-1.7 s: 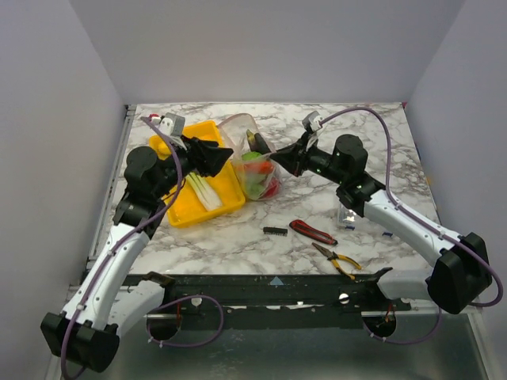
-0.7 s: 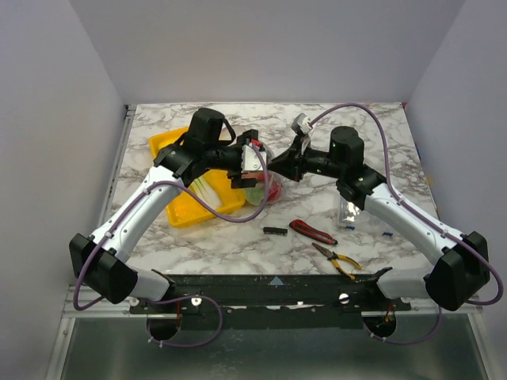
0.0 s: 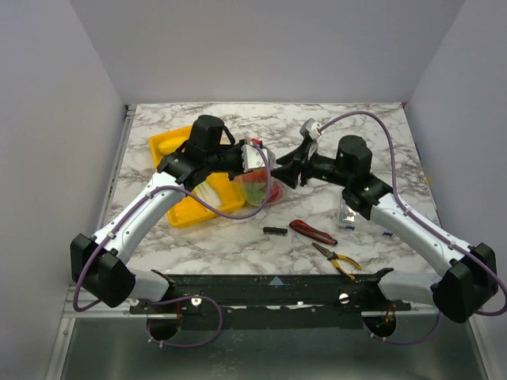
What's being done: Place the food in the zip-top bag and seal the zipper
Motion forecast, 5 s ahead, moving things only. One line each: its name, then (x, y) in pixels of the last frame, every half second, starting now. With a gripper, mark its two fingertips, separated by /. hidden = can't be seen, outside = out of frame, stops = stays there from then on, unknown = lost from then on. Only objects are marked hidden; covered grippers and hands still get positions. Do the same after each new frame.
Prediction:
clear zip-top bag of toy vegetables: (260, 175) (263, 183) stops
robot's left gripper: (261, 164)/(262, 165) (264, 169)/(264, 170) (264, 170)/(265, 170) (273, 155)/(276, 171) (280, 156)/(283, 169) (282, 154)/(285, 167) (280, 150)/(283, 163) (281, 158)/(282, 164) (281, 159)/(282, 161) (266, 159)/(266, 161) (269, 159)/(270, 161)
robot's right gripper: (270, 171)/(276, 161) (279, 171)/(284, 161) (273, 169)/(273, 169) (273, 168)/(273, 168) (274, 168)/(274, 168) (275, 167)/(275, 167) (275, 167)/(275, 167) (275, 167)/(275, 167) (276, 166)/(276, 166) (281, 158)/(281, 158) (274, 172)/(278, 158)

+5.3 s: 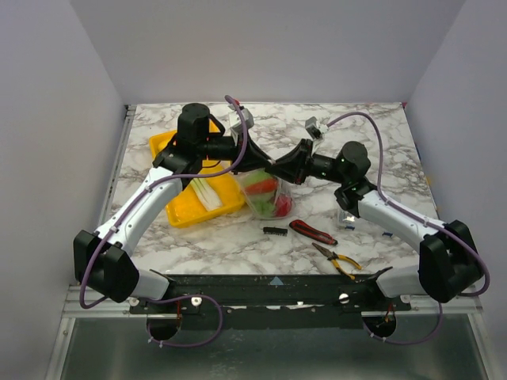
robot's left gripper: (271, 161)/(272, 163) (266, 158)/(268, 170) (264, 164)/(265, 168) (264, 168)/(264, 168) (265, 168)/(265, 169) (265, 168)/(265, 169) (264, 168)/(264, 169) (260, 166)/(261, 167) (264, 168)/(264, 169) stops
robot's right gripper: (266, 167)/(266, 166) (267, 169)/(267, 169) (268, 171)/(268, 171) (269, 159)/(274, 150) (271, 162)/(276, 157) (268, 164)/(271, 160) (266, 162)/(266, 162) (252, 162)/(253, 161) (258, 166)/(267, 159) (265, 165)/(270, 162) (266, 167)/(268, 166)

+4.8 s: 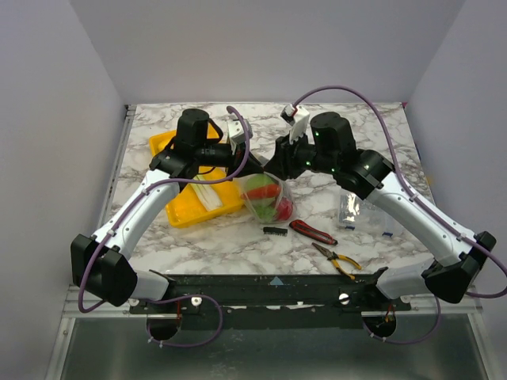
robot's left gripper: (264, 168)/(264, 169) (265, 169)/(265, 169) (265, 169)/(265, 170) (265, 169)/(265, 170) (263, 168)/(263, 169) (262, 171)/(263, 171) (264, 171)/(264, 172) (263, 170)/(263, 171) (264, 166)/(266, 177) (272, 165)/(271, 182) (271, 162)/(272, 175)
robot's right gripper: (264, 168)/(270, 164) (265, 167)/(269, 164) (266, 167)/(269, 164) (268, 165)/(268, 165) (262, 164)/(262, 164) (257, 165)/(267, 158) (266, 174)/(276, 167) (267, 170)/(269, 169) (272, 178)/(272, 178) stops

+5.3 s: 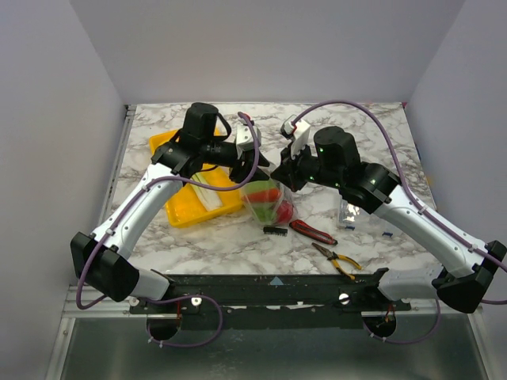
clear zip-top bag of toy vegetables: (267, 193) (267, 193) (267, 193) (267, 193) (267, 192) (266, 192) (266, 191) (265, 190) (265, 189) (265, 189) (268, 179)
robot's left gripper: (270, 165)/(270, 177) (270, 169)/(271, 172) (272, 166)/(272, 174) (273, 170)/(273, 177) (272, 172)/(272, 174) (270, 164)/(271, 167) (256, 158)/(257, 160) (258, 159)/(259, 161) (260, 161)/(261, 163) (261, 161)/(262, 163) (261, 153)/(261, 155)
robot's right gripper: (271, 174)/(271, 174) (272, 174)/(272, 174) (271, 173)/(271, 173) (272, 175)/(272, 175) (272, 175)/(272, 175) (278, 165)/(278, 165) (301, 153)/(301, 153) (266, 173)/(275, 162) (262, 168)/(263, 168) (263, 167)/(263, 167) (278, 153)/(278, 153)

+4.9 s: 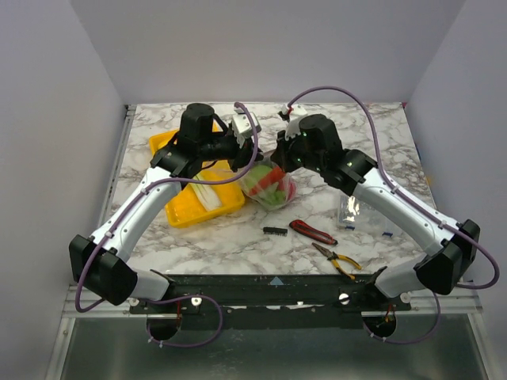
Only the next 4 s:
clear zip-top bag of toy vegetables: (267, 180) (274, 171) (282, 168) (291, 153) (312, 135) (333, 125) (329, 128) (323, 131) (318, 134)
robot's left gripper: (261, 153)/(262, 155) (252, 151)/(253, 153) (243, 150)/(244, 152) (228, 137)/(239, 147) (226, 149)/(238, 158) (228, 152)/(239, 162) (213, 151)/(228, 160) (180, 145)/(204, 150) (136, 147)/(164, 152)
robot's right gripper: (275, 155)/(275, 155) (306, 141)/(306, 141) (318, 137)/(318, 137) (323, 125)/(323, 125) (357, 91)/(357, 91) (322, 134)/(322, 134) (299, 152)/(303, 152) (305, 142)/(327, 141) (363, 139)/(394, 141)

